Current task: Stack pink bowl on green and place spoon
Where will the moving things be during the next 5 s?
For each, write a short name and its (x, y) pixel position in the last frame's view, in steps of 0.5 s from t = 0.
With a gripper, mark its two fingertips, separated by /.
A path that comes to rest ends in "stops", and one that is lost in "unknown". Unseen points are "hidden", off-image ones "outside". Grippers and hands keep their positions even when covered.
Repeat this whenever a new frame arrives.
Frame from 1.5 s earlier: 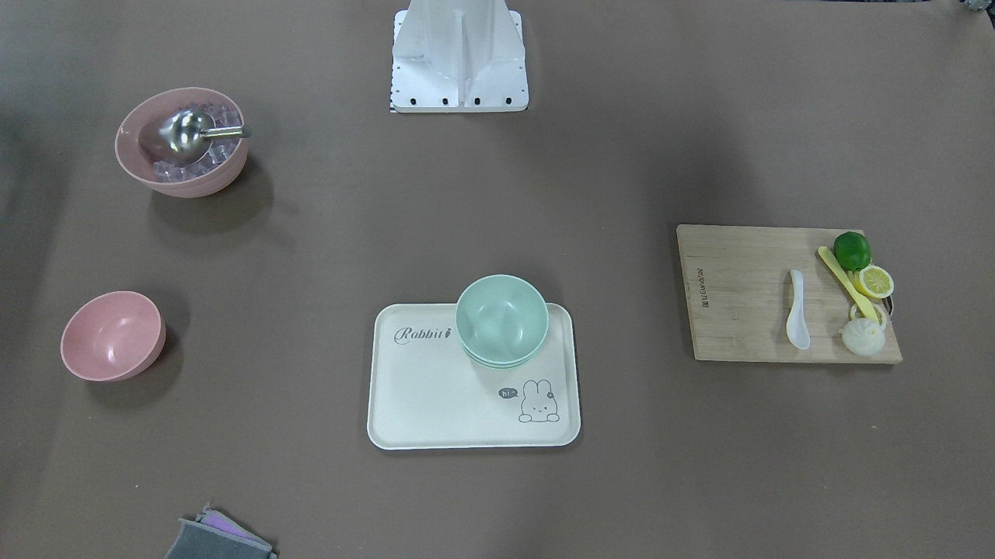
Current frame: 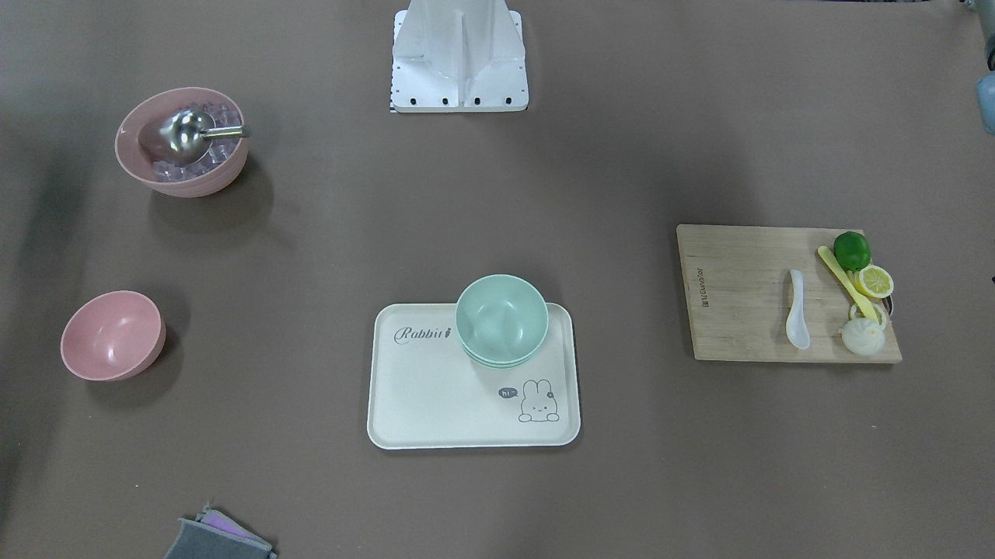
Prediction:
small pink bowl: (114, 335) (114, 335) (114, 335) (116, 335) (125, 333) (176, 340) (251, 350) (364, 325) (465, 303) (494, 304) (502, 306)
robot's left gripper: outside outside/(970, 303) outside/(964, 303) outside/(962, 302) outside/(960, 301) outside/(959, 299) outside/(956, 298) outside/(931, 301) (988, 319)/(922, 301) stops
robot's right gripper: outside (10, 311)/outside (87, 319)/(34, 326) (89, 325)/(57, 329) (82, 332)/(80, 333) (127, 360)/(125, 360) (236, 341)/(234, 340) (347, 303)/(345, 302) (423, 301)/(420, 301) (456, 300)/(454, 299) (462, 310)/(460, 310)

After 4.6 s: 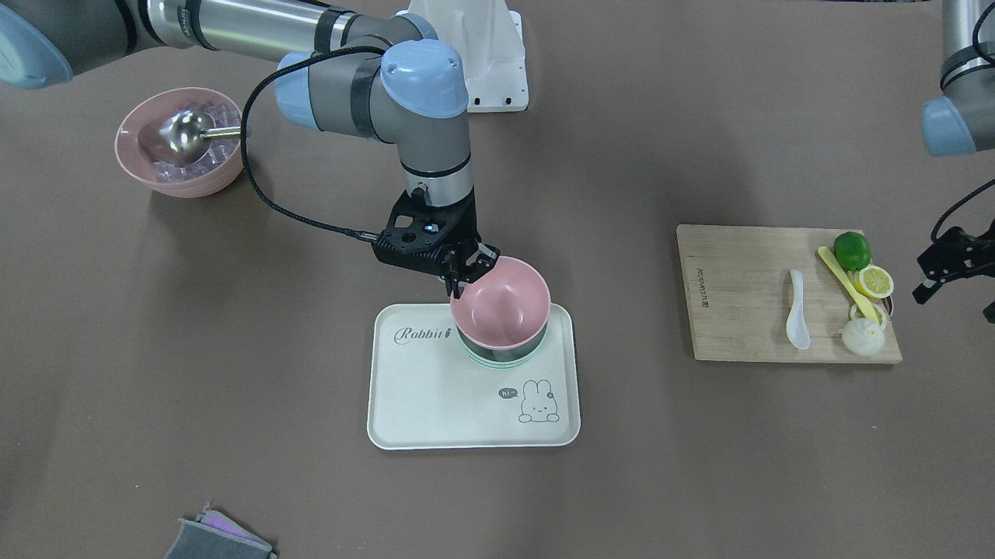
robot's left gripper: (986, 319)/(920, 301) (985, 319)/(919, 301) (985, 318)/(919, 300) (985, 318)/(919, 300) (960, 321)/(897, 302) (872, 318)/(814, 297) (856, 307)/(800, 288) (846, 299)/(795, 284) (824, 301)/(785, 290) (814, 300)/(786, 292) (808, 300)/(786, 293)
robot's right gripper: (458, 300)/(456, 300) (462, 310)/(460, 310) (464, 307)/(461, 307) (464, 315)/(450, 313) (463, 333)/(403, 327) (376, 348)/(310, 345) (306, 349)/(237, 351) (236, 355)/(165, 362) (213, 355)/(141, 361) stops

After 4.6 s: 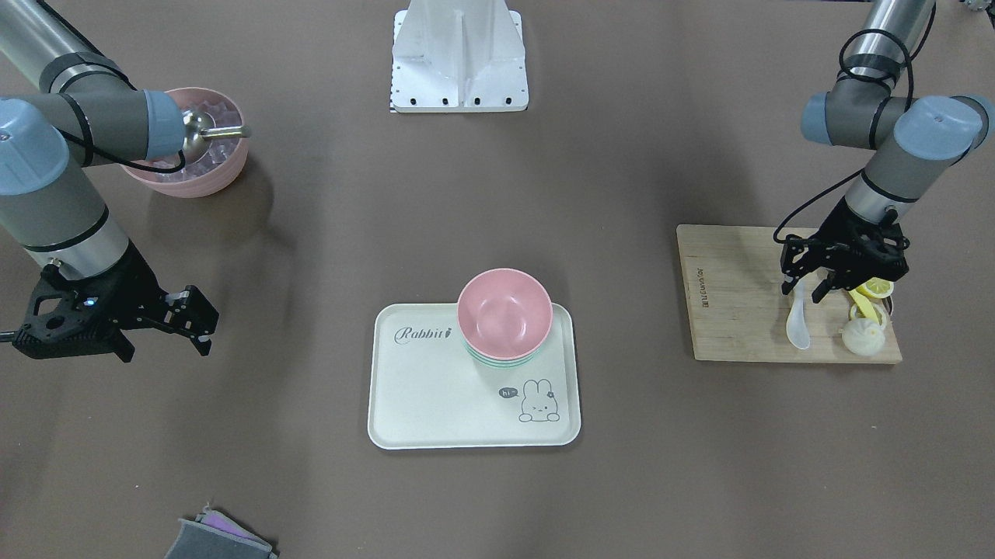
white soup spoon: (798, 312) (798, 313) (788, 312) (773, 310) (758, 308) (695, 308) (622, 310) (534, 315) (511, 307) (504, 302) (504, 301)
robot's left gripper: (814, 300)/(786, 292) (806, 299)/(787, 294) (805, 300)/(790, 296) (800, 300)/(790, 297) (769, 291)/(759, 287) (707, 287)/(696, 283) (630, 281)/(618, 277) (548, 290)/(537, 287) (521, 281)/(510, 277) (519, 282)/(505, 277) (535, 289)/(493, 274)
robot's right gripper: (205, 352)/(134, 358) (206, 352)/(135, 357) (206, 352)/(134, 357) (205, 352)/(134, 357) (202, 352)/(131, 357) (190, 354)/(118, 358) (117, 349)/(45, 353) (13, 323)/outside outside outside outside

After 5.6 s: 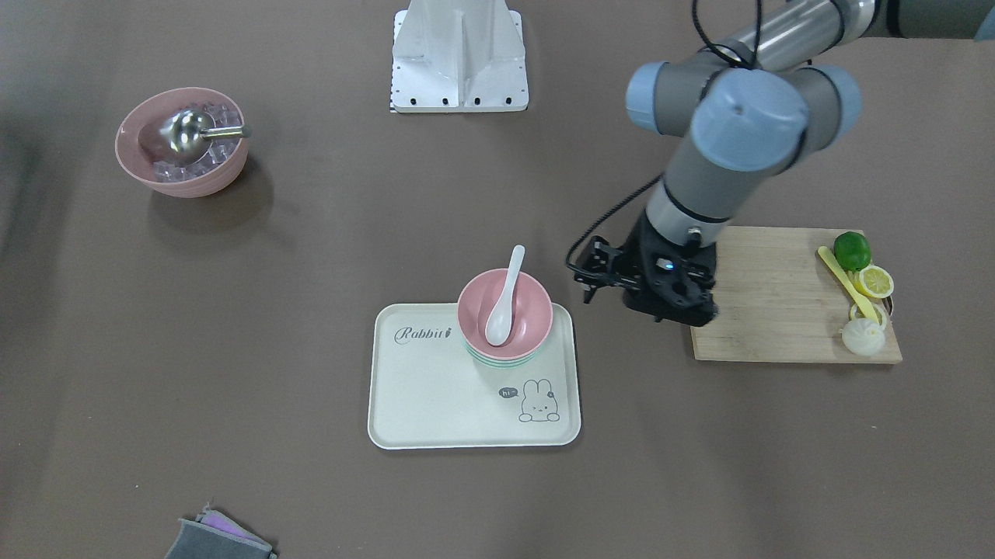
robot's left gripper: (653, 317)/(590, 299) (825, 336)/(756, 316) (904, 305)/(839, 291) (973, 287)/(914, 279) outside/(991, 239) outside outside outside/(993, 189) stops

